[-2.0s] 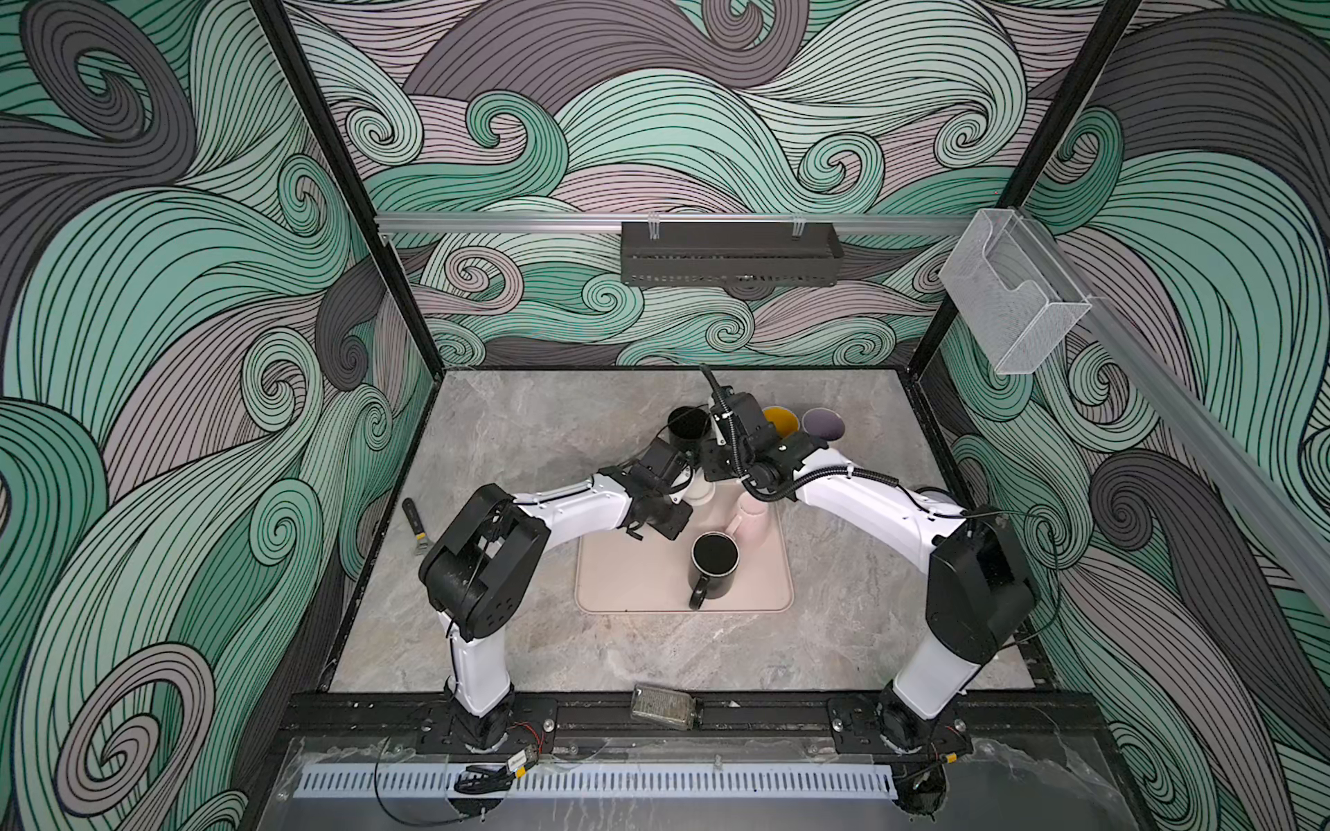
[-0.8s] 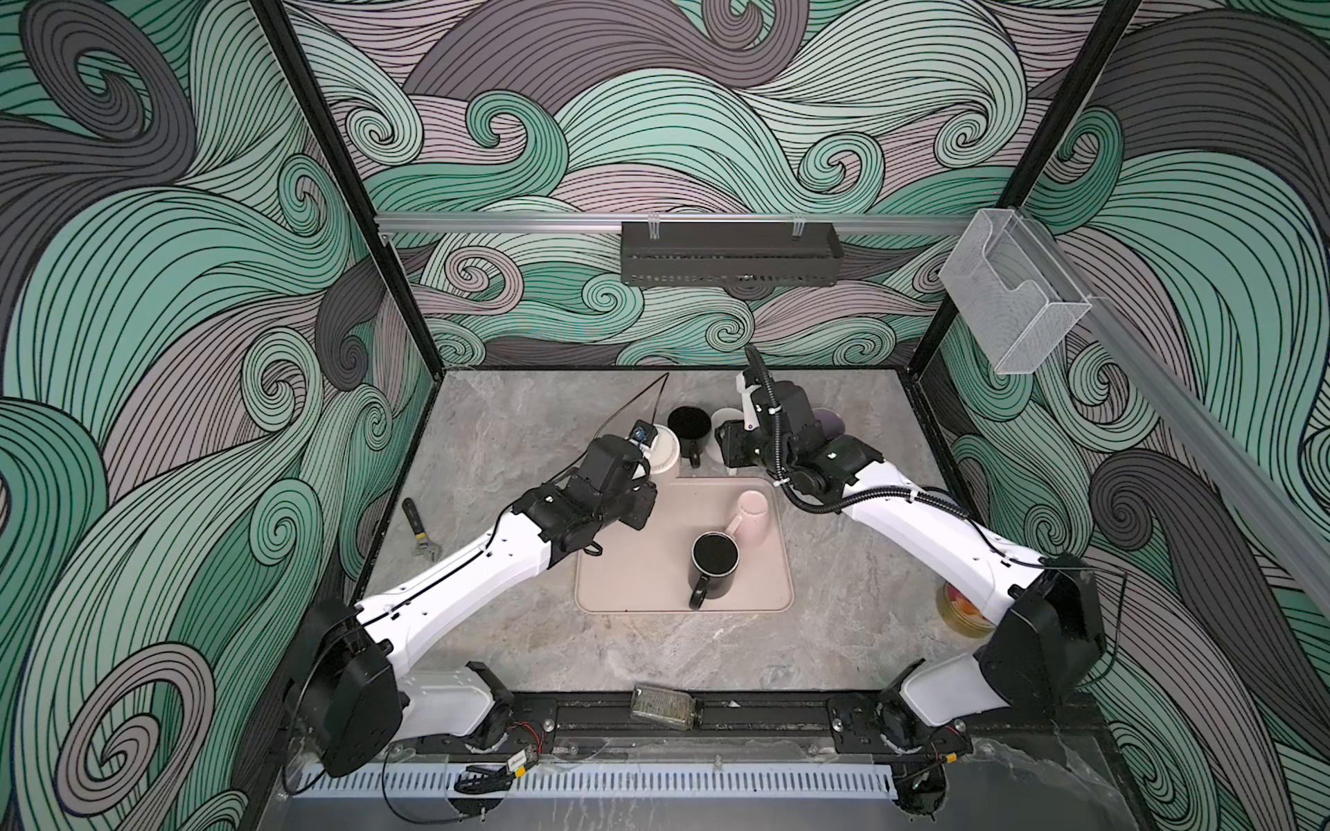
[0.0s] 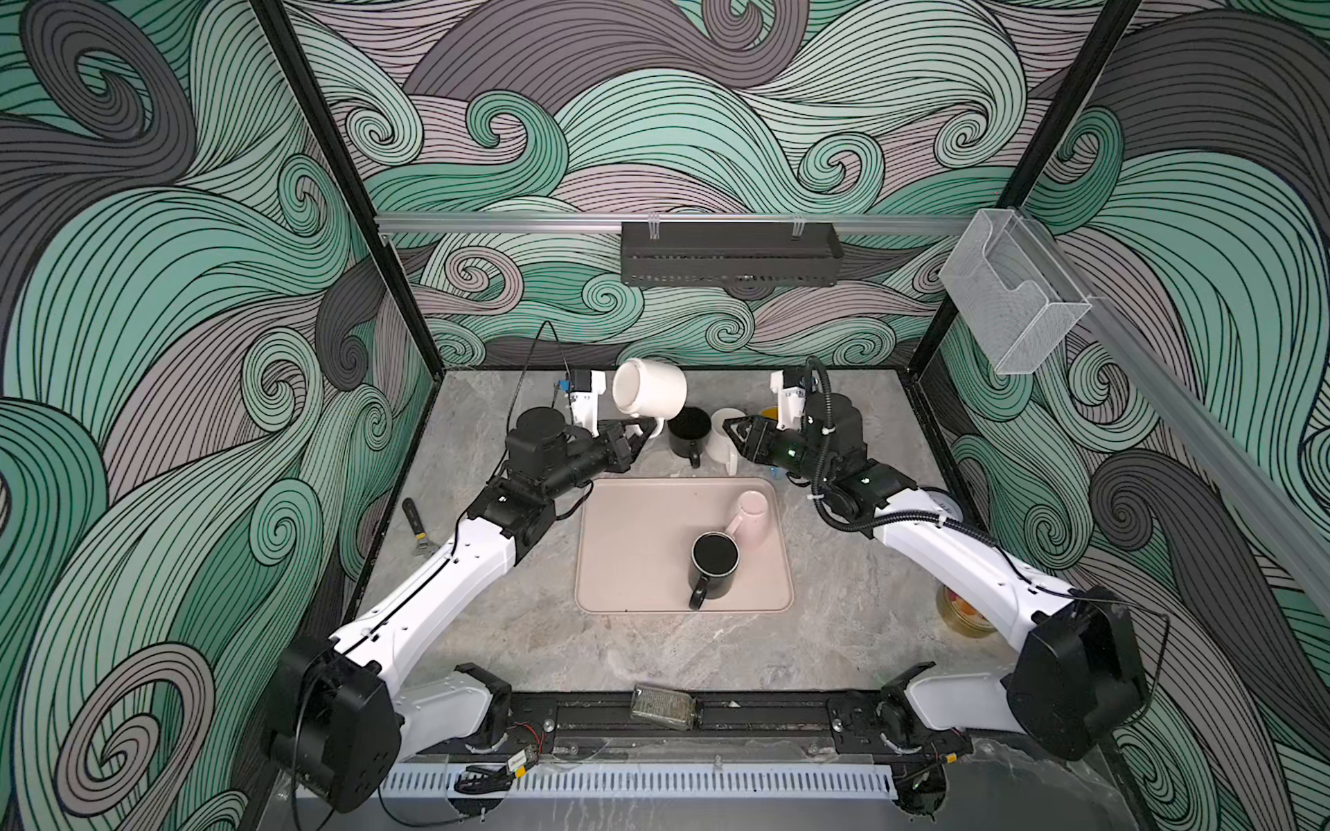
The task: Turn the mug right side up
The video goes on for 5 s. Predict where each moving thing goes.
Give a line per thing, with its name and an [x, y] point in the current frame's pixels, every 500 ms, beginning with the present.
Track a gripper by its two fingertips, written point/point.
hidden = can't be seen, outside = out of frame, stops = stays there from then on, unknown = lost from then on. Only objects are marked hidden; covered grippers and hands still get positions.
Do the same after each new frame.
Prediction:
white mug with red interior: [648, 388] [663, 374] [669, 370] [673, 372] [679, 374] [675, 374] [675, 375] [675, 378] [673, 378] stops
robot's left gripper: [650, 422]/[655, 422] [663, 405]/[666, 404] [672, 401]/[673, 398] [676, 403]/[677, 401] [682, 407]/[683, 406] [681, 406]/[682, 404] stops
robot's right gripper: [723, 424]/[735, 427] [699, 411]/[705, 415] [693, 408]/[696, 413] [691, 406]/[693, 410] [689, 404]/[689, 408] [684, 403]/[684, 405] [684, 405]/[684, 407] [683, 409]/[684, 411] [682, 406]/[682, 410] [678, 401]/[678, 405] [674, 397]/[674, 399]

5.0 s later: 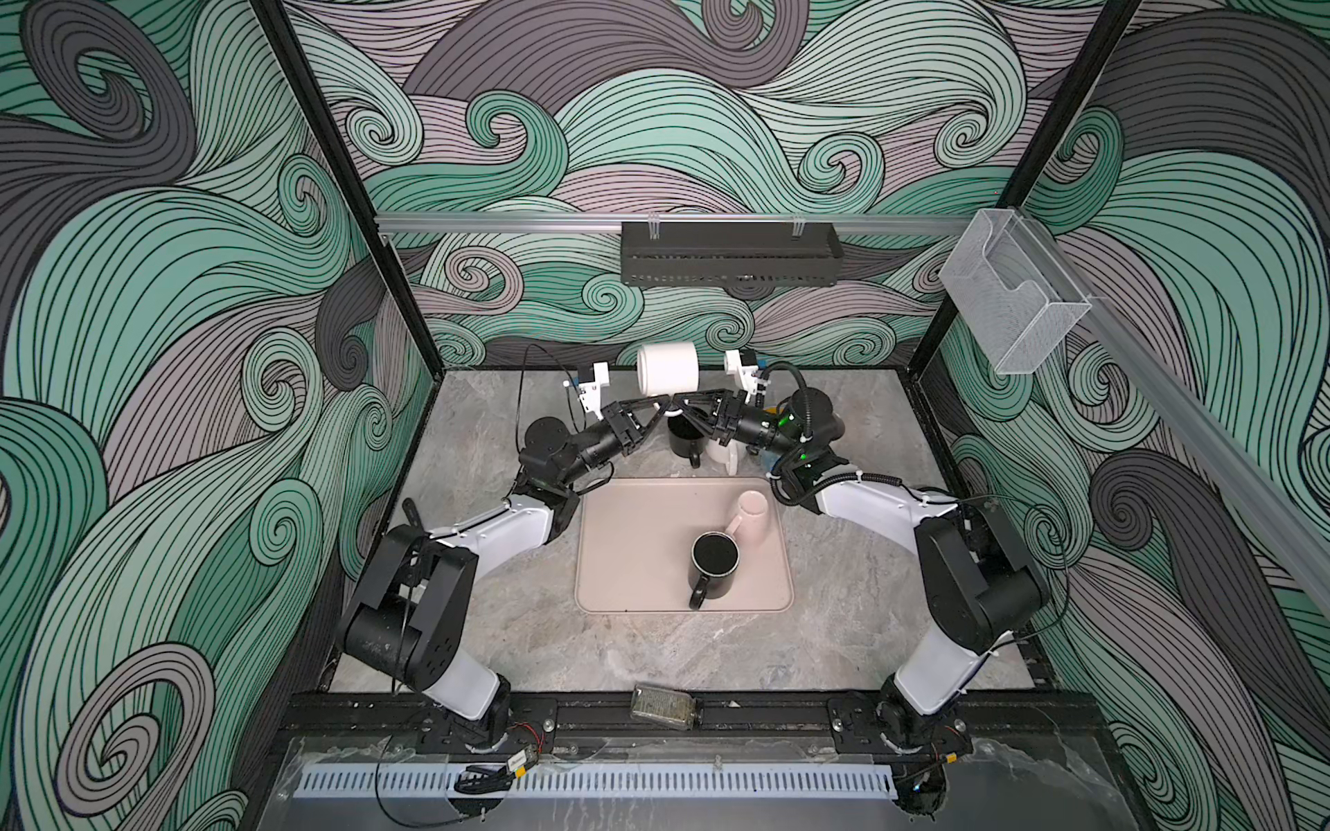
white mug with red interior: [667, 370] [663, 366] [651, 386] [640, 404] [638, 422] hidden hidden hidden hidden hidden [646, 438]
robot's left gripper: [671, 405]/[672, 403] [661, 438]/[681, 422] [585, 460]/[629, 449] [575, 466]/[621, 459] [574, 475]/[620, 467] [574, 479]/[620, 470] [574, 486]/[619, 477] stops
robot's right gripper: [674, 397]/[674, 400] [671, 390]/[671, 393] [656, 408]/[660, 410] [644, 418]/[650, 417] [644, 434]/[650, 433] [644, 448]/[650, 447] [645, 453]/[651, 452] [648, 458]/[654, 457] [647, 457]/[653, 457] [644, 458]/[654, 457] [639, 442]/[657, 441]

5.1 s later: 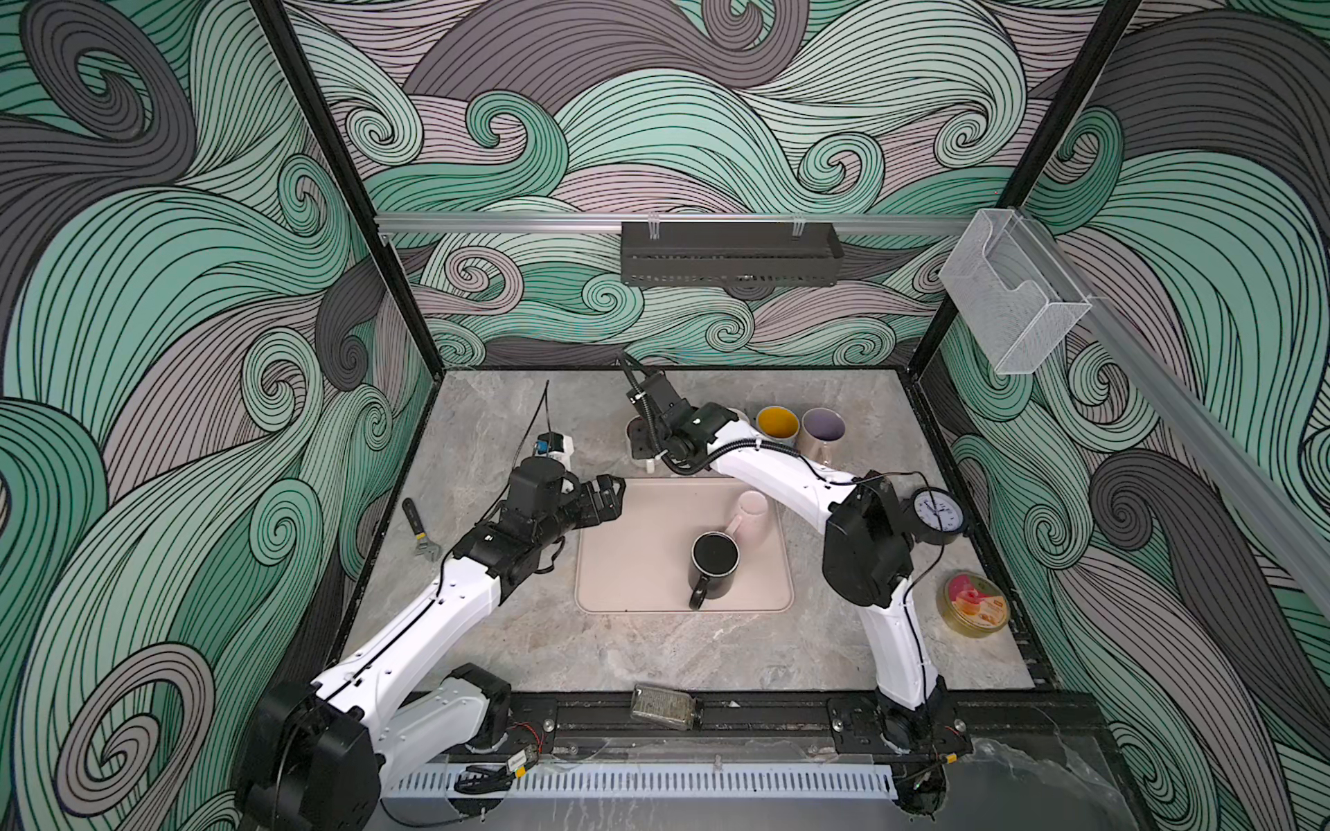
black mug: [713, 565] [713, 565] [713, 565] [713, 565] [713, 565] [713, 565] [713, 563] [712, 559] [711, 553] [708, 546] [703, 534]
robot's left gripper: [578, 493]/[623, 483] [587, 507]/[631, 501] [636, 536]/[679, 547] [663, 565]/[697, 583] [676, 565]/[709, 585] [686, 569]/[709, 584] [685, 571]/[705, 584] [689, 568]/[706, 580] [691, 567]/[703, 576] [688, 563]/[695, 568] [676, 557]/[683, 562]
robot's right gripper: [638, 437]/[657, 436] [670, 449]/[689, 446] [711, 474]/[730, 472] [731, 477]/[750, 478] stops

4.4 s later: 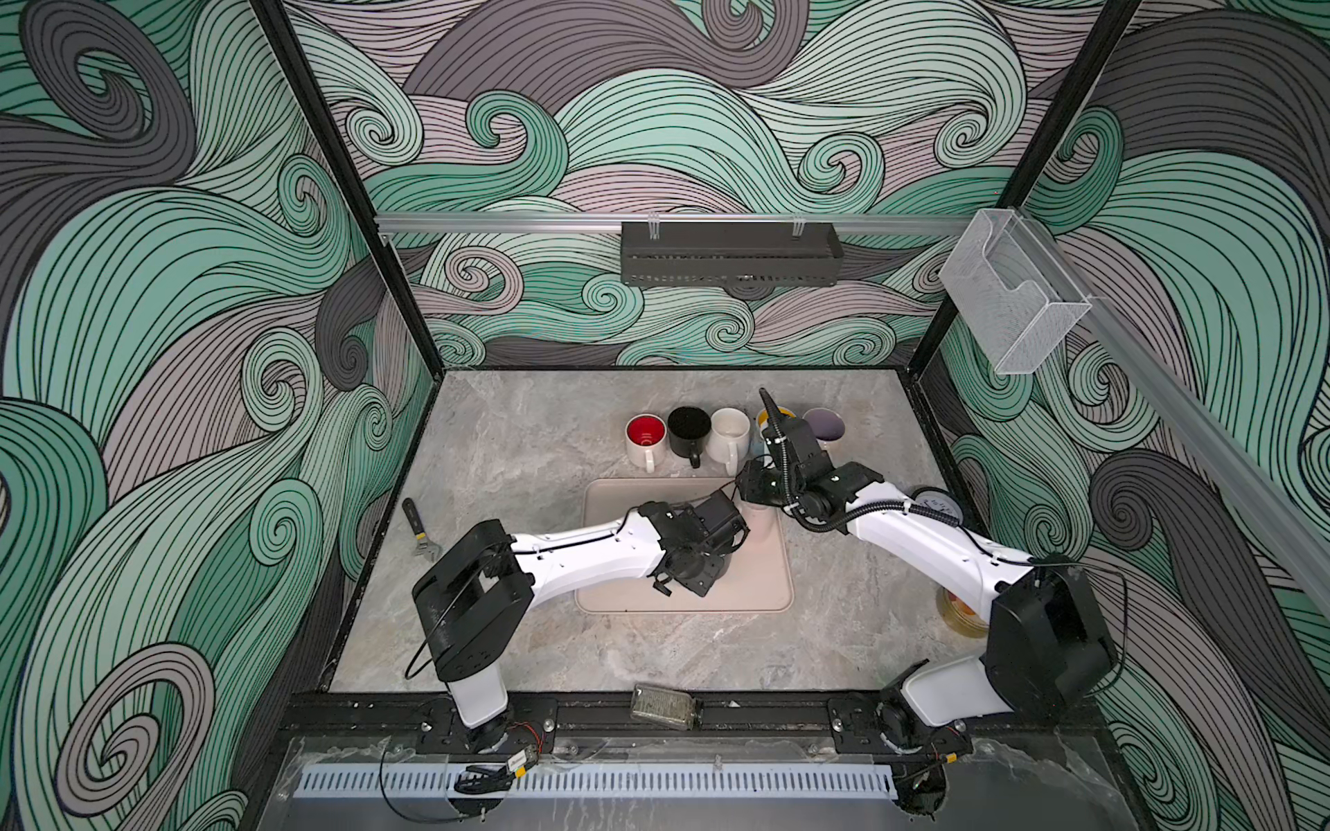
black mug: [709, 548] [704, 536] [699, 524] [647, 485] [616, 444] [623, 415] [637, 401] [647, 399] stops
robot's left gripper: [689, 564]/[698, 570] [680, 557]/[688, 562] [663, 544]/[670, 550] [631, 511]/[639, 515] [605, 465]/[613, 464] [618, 441]/[622, 438] [634, 430]/[636, 426] [639, 429]/[641, 425] [649, 431]/[651, 428] stops
robot's right gripper: [736, 480]/[753, 483] [736, 480]/[753, 483] [734, 477]/[750, 480] [710, 468]/[725, 469] [716, 466]/[729, 469] [685, 456]/[694, 461] [668, 441]/[670, 450] [666, 432]/[666, 440] [660, 426]/[659, 433] stops

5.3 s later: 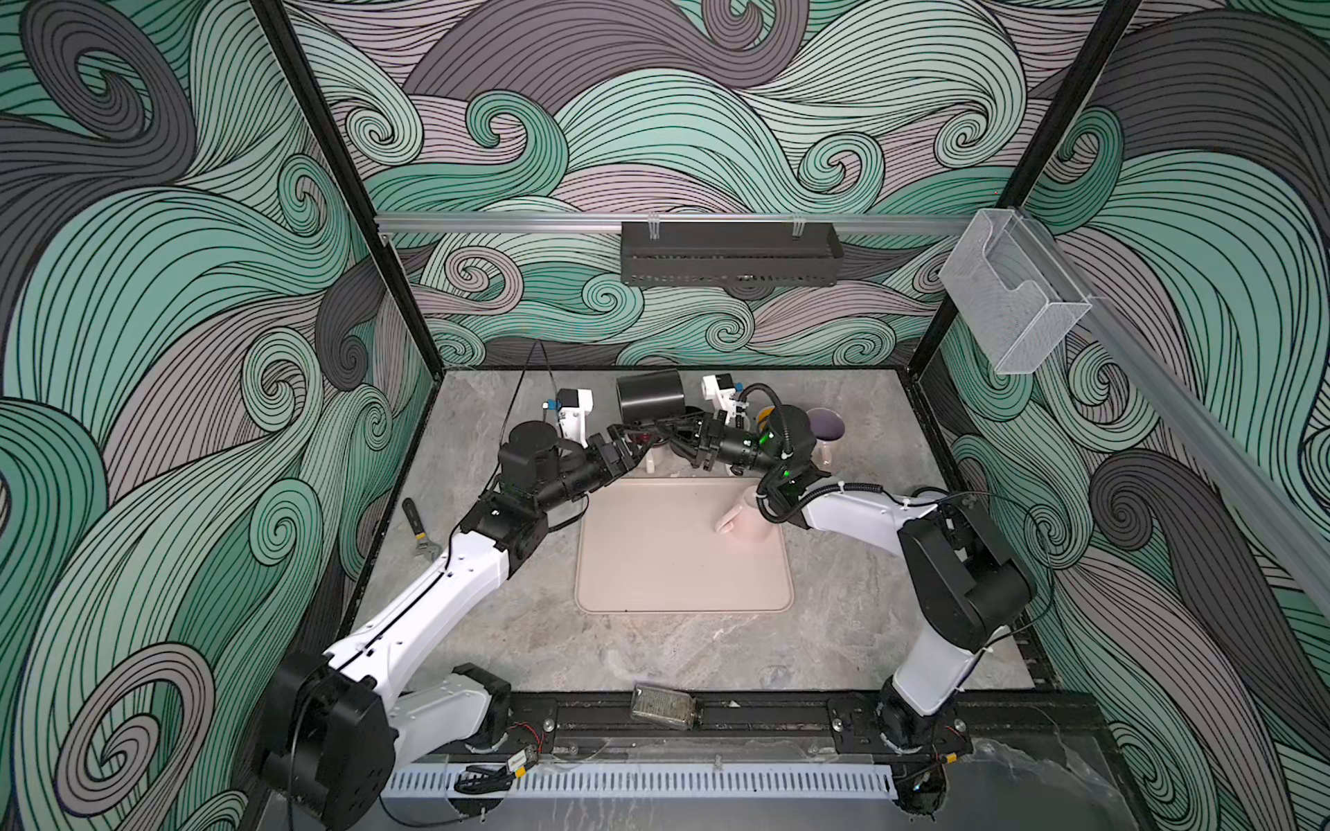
black mug: [651, 399] [638, 399] [622, 406] [606, 413] [596, 419] [596, 426] [601, 435] stops
robot's left gripper: [636, 446]/[656, 431] [571, 473]/[608, 465] [565, 500]/[601, 489] [574, 518]/[608, 505] [582, 523]/[615, 511] [583, 523]/[617, 512] [584, 523]/[617, 513] [584, 523]/[618, 513] [585, 523]/[619, 513] [586, 523]/[620, 514] [592, 526]/[627, 520]
robot's right gripper: [656, 424]/[655, 427] [642, 421]/[646, 424] [616, 425]/[623, 425] [610, 435]/[617, 434] [599, 435]/[605, 433] [600, 444]/[607, 442] [605, 455]/[612, 453] [611, 457]/[617, 455] [610, 456]/[620, 453] [610, 444]/[627, 439] [634, 449]/[652, 444]

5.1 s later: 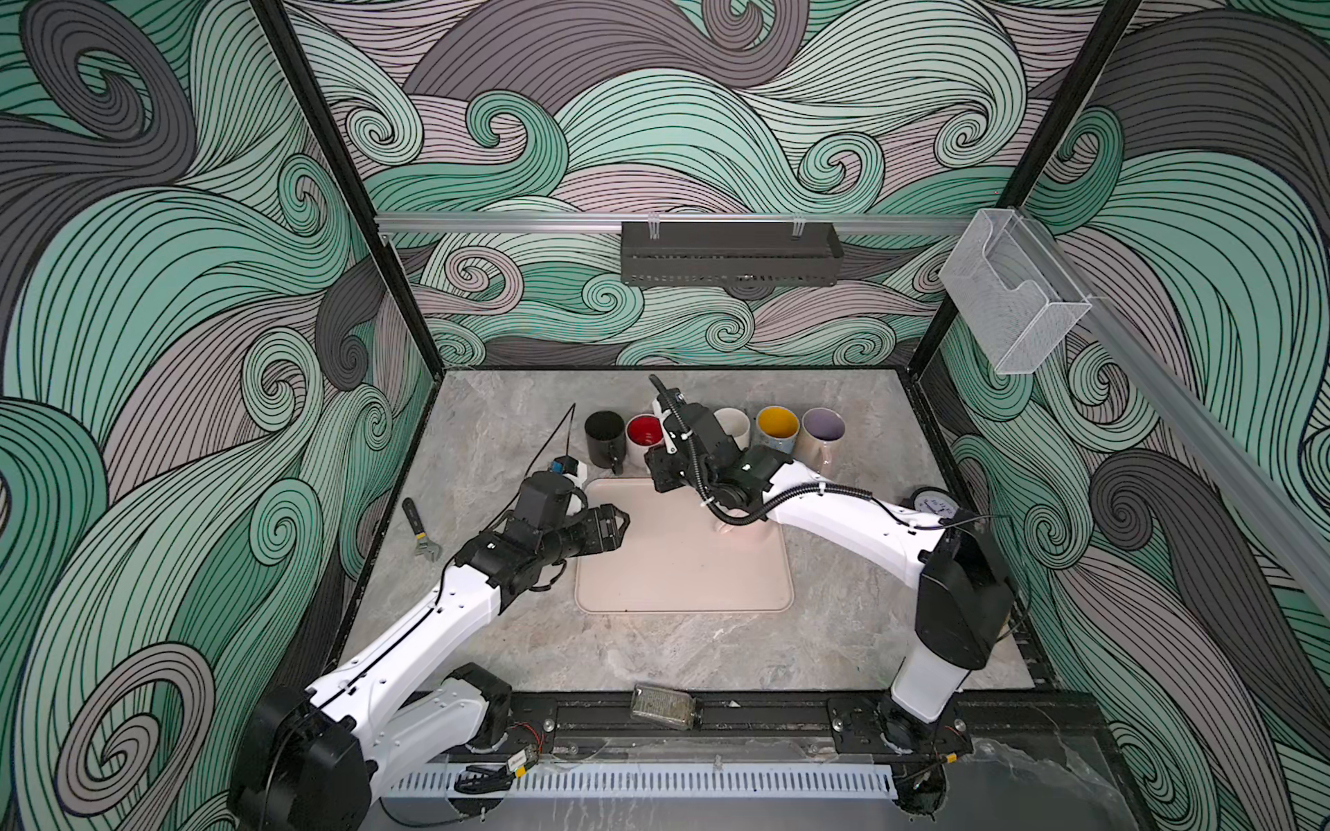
robot's left gripper: [593, 526]/[629, 520] [642, 510]/[676, 519] [684, 510]/[709, 528] [712, 503]/[732, 520] [721, 501]/[741, 518] [729, 512]/[749, 528] [725, 523]/[743, 538] [725, 519]/[741, 535] stops
robot's right gripper: [647, 458]/[664, 453] [724, 466]/[742, 463] [752, 473]/[769, 472] [761, 473]/[779, 473] [761, 474]/[778, 473] [766, 476]/[784, 475] [768, 476]/[785, 475] [773, 476]/[790, 476] stops

